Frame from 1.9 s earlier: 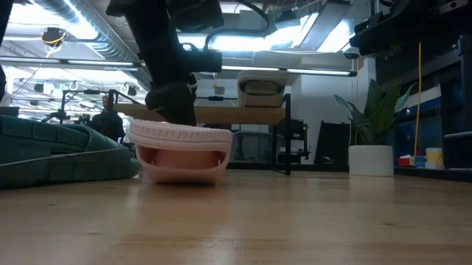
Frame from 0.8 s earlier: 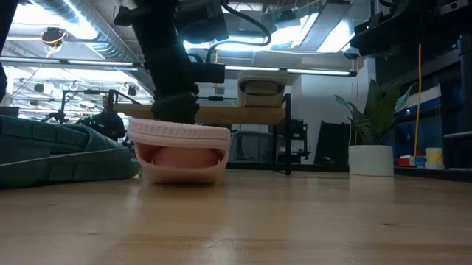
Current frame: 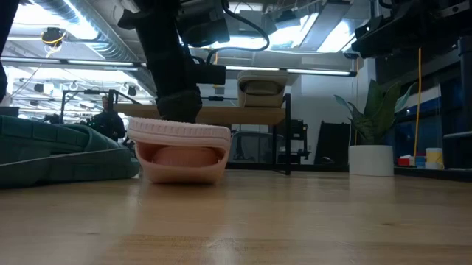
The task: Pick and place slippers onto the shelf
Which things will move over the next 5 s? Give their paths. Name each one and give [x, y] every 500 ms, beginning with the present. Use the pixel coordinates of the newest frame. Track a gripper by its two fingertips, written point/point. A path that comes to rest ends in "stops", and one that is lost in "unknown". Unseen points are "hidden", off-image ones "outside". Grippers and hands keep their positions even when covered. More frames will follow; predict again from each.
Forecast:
pink slippers: [180, 150] [180, 150] [179, 149] [178, 149] [168, 109] [171, 68] [176, 38] [180, 34] [189, 44] [198, 54] [201, 59]
robot's left gripper: [193, 145]/[194, 149] [193, 146]/[194, 149] [193, 148]/[193, 148] [193, 144]/[193, 144] [196, 118]/[196, 119] [193, 90]/[193, 90] [192, 56]/[192, 56] [193, 48]/[193, 49] [207, 58]/[207, 58] [205, 59]/[205, 60] [209, 63]/[210, 64]

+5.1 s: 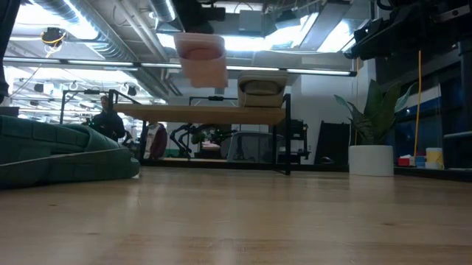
pink slippers: [202, 60] [207, 60] [210, 71] [210, 78] [209, 82] stops
robot's left gripper: [210, 63]/[210, 63] [213, 64]/[213, 64] [213, 75]/[213, 75] [212, 82]/[212, 82] [211, 88]/[211, 88] [209, 96]/[210, 96] stops

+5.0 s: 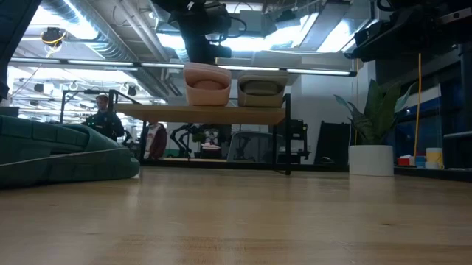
robot's left gripper: [212, 96]/[212, 96] [213, 95]/[214, 97] [211, 94]/[213, 96] [213, 93]/[214, 96] [213, 88]/[214, 92] [210, 77]/[211, 80] [202, 54]/[200, 52] [175, 46]/[170, 41] [158, 54]/[152, 52] [159, 52]/[152, 51] [153, 60]/[145, 60]
robot's right gripper: [364, 52]/[354, 55] [364, 52]/[354, 55] [364, 52]/[354, 55] [364, 52]/[354, 55] [364, 52]/[354, 55] [363, 51]/[354, 55] [363, 51]/[354, 54] [373, 12]/[362, 16] outside [395, 25]/[387, 30] [388, 61]/[380, 65]

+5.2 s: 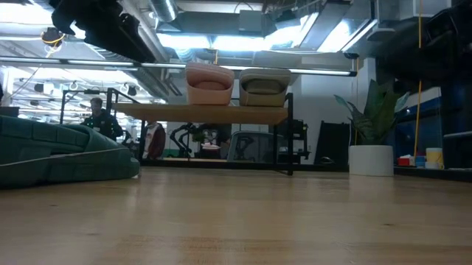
robot's left gripper: [154, 59]/[146, 59] [133, 37]/[116, 33] [92, 65]/[67, 64] [77, 90]/[52, 95] [81, 110]/[60, 119] [81, 125]/[61, 138] [86, 125]/[67, 138] [84, 126]/[64, 139] [86, 135]/[65, 146] [85, 141]/[66, 150] [77, 144]/[70, 148]

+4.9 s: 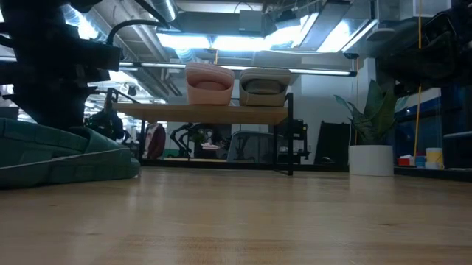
green slippers: [56, 152] [56, 152] [56, 151] [56, 112] [63, 53] [80, 36] [99, 39] [129, 43] [144, 50] [152, 72] [152, 79]
robot's left gripper: [78, 144]/[68, 149] [79, 135]/[76, 136] [77, 134]/[77, 134] [80, 102]/[80, 102] [86, 45]/[86, 45] [112, 28]/[112, 28] [132, 49]/[132, 49] [149, 52]/[149, 52] [162, 54]/[162, 54] [162, 76]/[162, 76] [158, 81]/[158, 81]

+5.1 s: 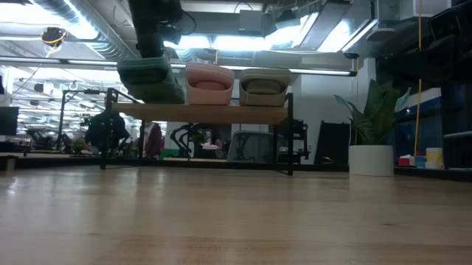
robot's left gripper: [159, 81]/[159, 81] [161, 88]/[161, 88] [161, 89]/[161, 89] [162, 89]/[162, 89] [162, 89]/[162, 89] [163, 89]/[163, 89] [165, 88]/[166, 88] [165, 88]/[166, 88] [164, 83]/[164, 83] [163, 52]/[164, 50] [152, 17]/[148, 8]
robot's right gripper: [388, 64]/[381, 66] [388, 63]/[381, 66] [388, 64]/[381, 66] [388, 64]/[381, 66] [388, 63]/[381, 66] [388, 64]/[381, 66] [388, 64]/[381, 66] [388, 64]/[381, 66] [388, 64]/[381, 66] [388, 64]/[381, 66] [397, 41]/[388, 47]

